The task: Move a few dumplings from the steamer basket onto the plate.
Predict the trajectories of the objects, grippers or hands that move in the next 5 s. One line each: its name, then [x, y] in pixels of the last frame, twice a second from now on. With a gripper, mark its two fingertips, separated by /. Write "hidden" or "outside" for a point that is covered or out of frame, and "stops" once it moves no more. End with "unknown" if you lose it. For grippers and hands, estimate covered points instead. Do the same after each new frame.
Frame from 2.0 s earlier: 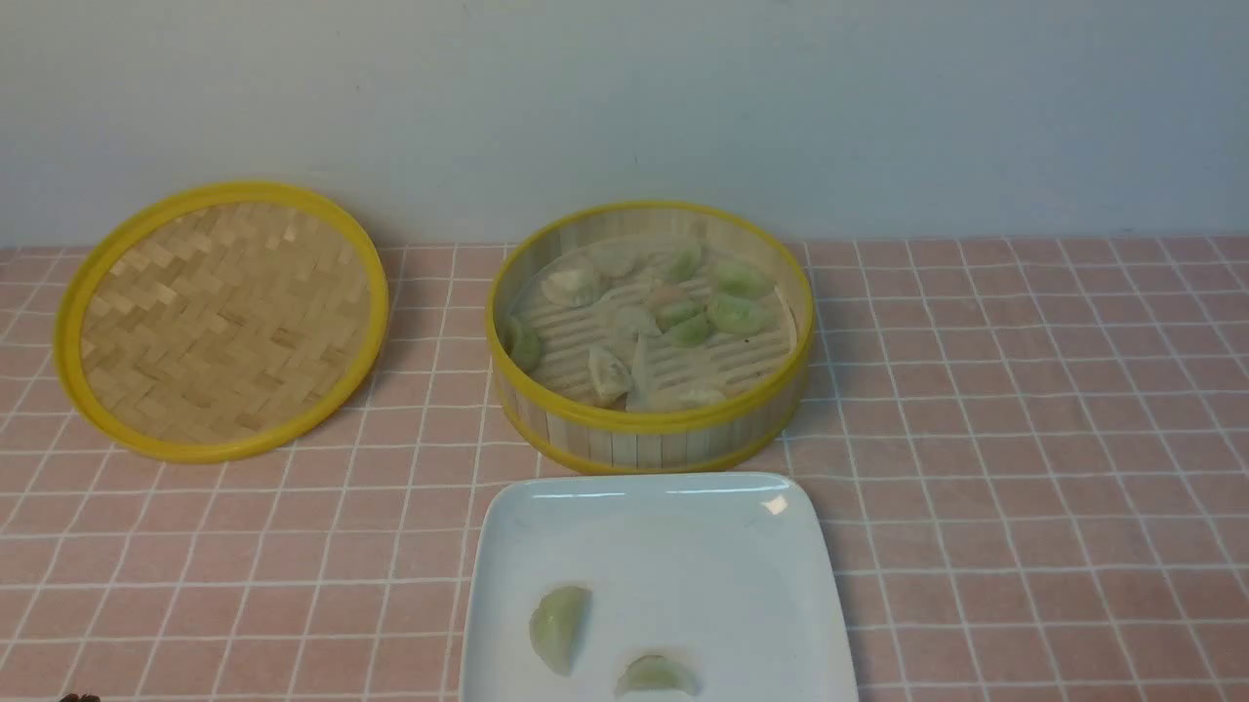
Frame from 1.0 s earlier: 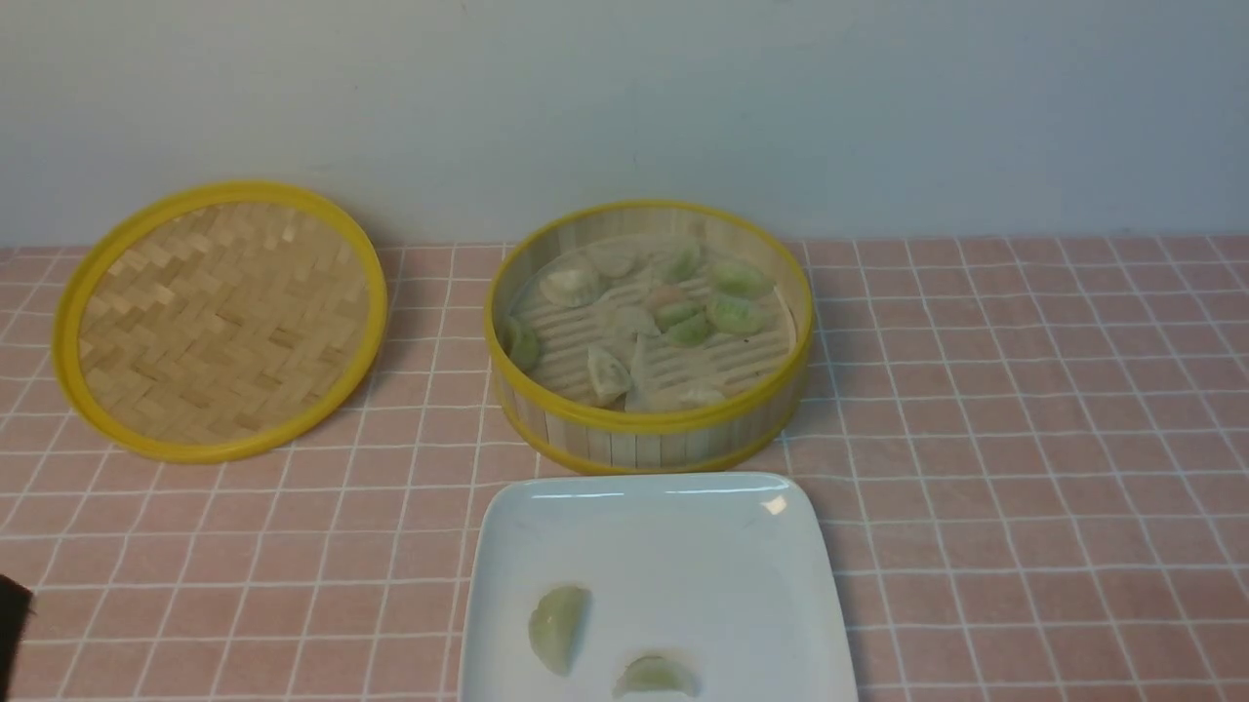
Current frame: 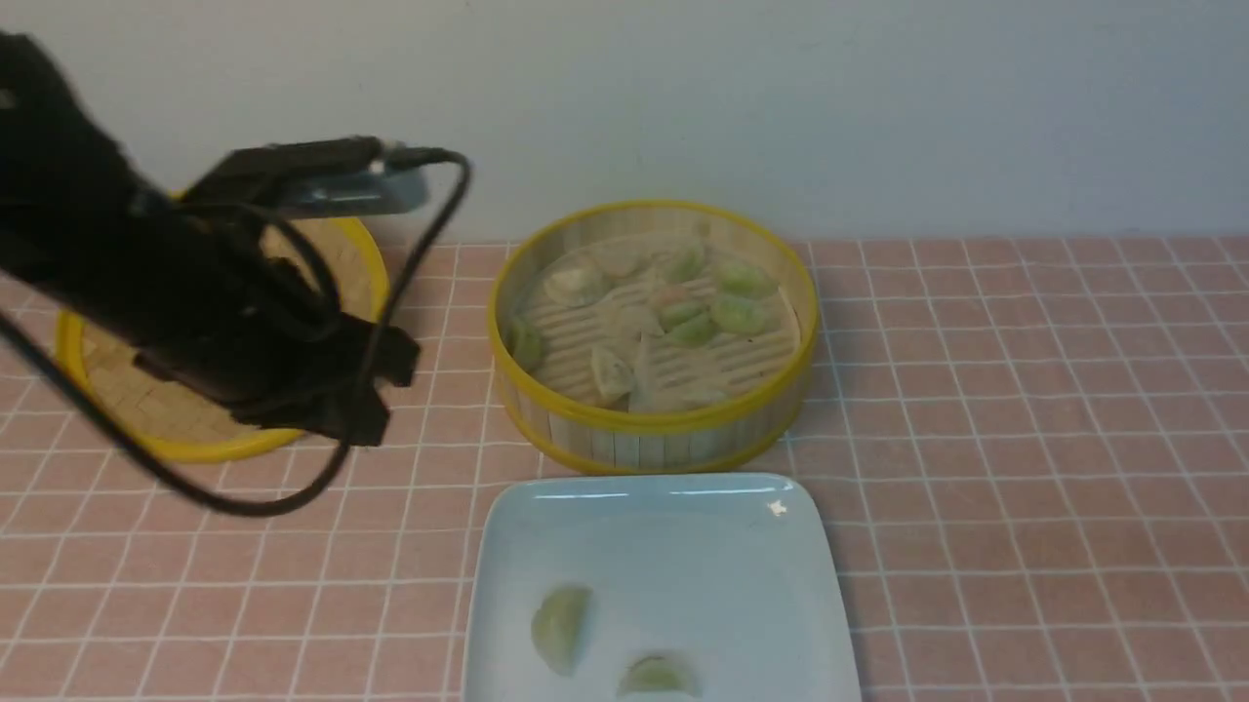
pale white dumpling: [609, 374] [609, 374] [602, 378] [589, 328] [589, 437] [615, 603] [616, 608] stops
green dumpling: [738, 314] [738, 314] [738, 314] [738, 314] [738, 314] [738, 314] [738, 314] [738, 315] [742, 320] [749, 152] [730, 523]
robot's left gripper: [374, 429]/[374, 429] [584, 331]/[586, 331] [576, 354]/[630, 361] [589, 309]/[609, 312] [590, 402]/[614, 410] [613, 530]/[652, 548] [561, 314]/[566, 317] [226, 255]/[226, 255] [77, 299]/[77, 299] [66, 291]/[66, 291] [66, 291]/[66, 291]
robot's right gripper: outside outside outside [1246, 539]/[1247, 539] [1230, 542]/[1231, 542] [1215, 515]/[1216, 515] [962, 237]/[962, 237] [740, 287]/[760, 273] [720, 325]/[752, 298] [719, 145]/[742, 138] [697, 518]/[721, 504]

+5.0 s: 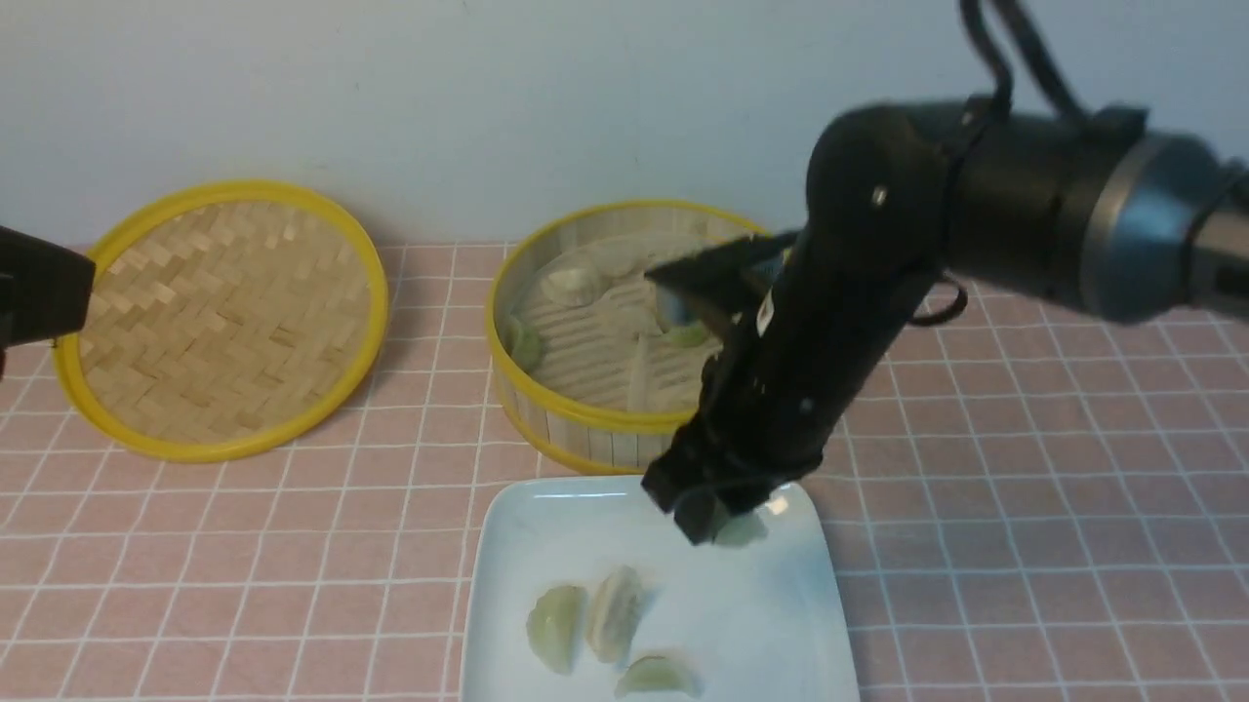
green dumpling: [730, 523] [726, 616] stops
robot's left gripper: [66, 291]/[66, 291] [65, 290]/[65, 290] [80, 261]/[80, 261] [184, 180]/[184, 180] [30, 281]/[30, 281] outside outside [82, 698]/[82, 698] outside stops
robot's right gripper: [697, 518]/[721, 504] [669, 562]/[739, 530] [958, 240]/[988, 229] outside outside outside outside outside outside outside outside

